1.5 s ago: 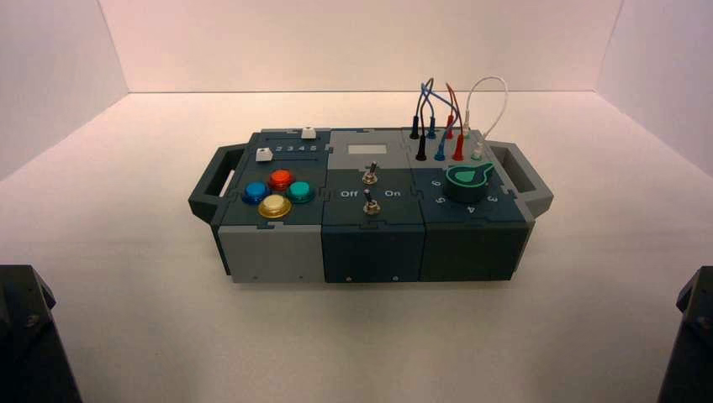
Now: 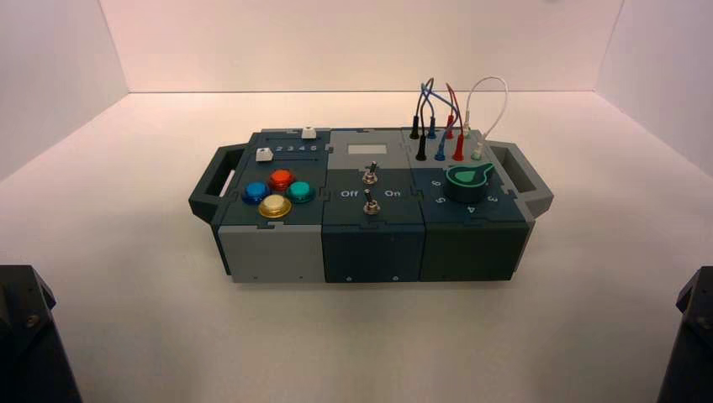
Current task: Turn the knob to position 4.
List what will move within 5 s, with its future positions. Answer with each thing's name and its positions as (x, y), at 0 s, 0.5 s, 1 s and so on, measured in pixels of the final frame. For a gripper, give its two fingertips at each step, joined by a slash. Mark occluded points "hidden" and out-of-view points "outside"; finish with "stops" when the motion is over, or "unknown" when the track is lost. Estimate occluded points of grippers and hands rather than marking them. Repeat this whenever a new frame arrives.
robot's left gripper: outside outside (199, 28)/(199, 28) (199, 31)/(199, 31) (198, 32)/(198, 32) (198, 31)/(198, 31) (198, 29)/(198, 29) (198, 30)/(198, 30) (198, 29)/(198, 29) stops
robot's right gripper: outside (505, 79)/(505, 79) (492, 114)/(492, 114) (480, 145)/(480, 145) (485, 158)/(485, 158) (489, 172)/(489, 172) (503, 174)/(503, 174) (507, 179)/(507, 179) (508, 190)/(508, 190) (505, 195)/(505, 195) (498, 194)/(498, 194)

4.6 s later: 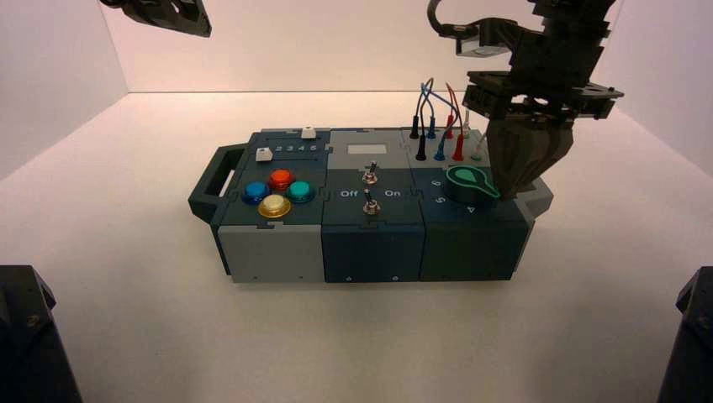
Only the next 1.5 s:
robot's left gripper: (199, 24)/(199, 24) (198, 24)/(199, 24) (197, 28)/(197, 28) (214, 38)/(214, 38)

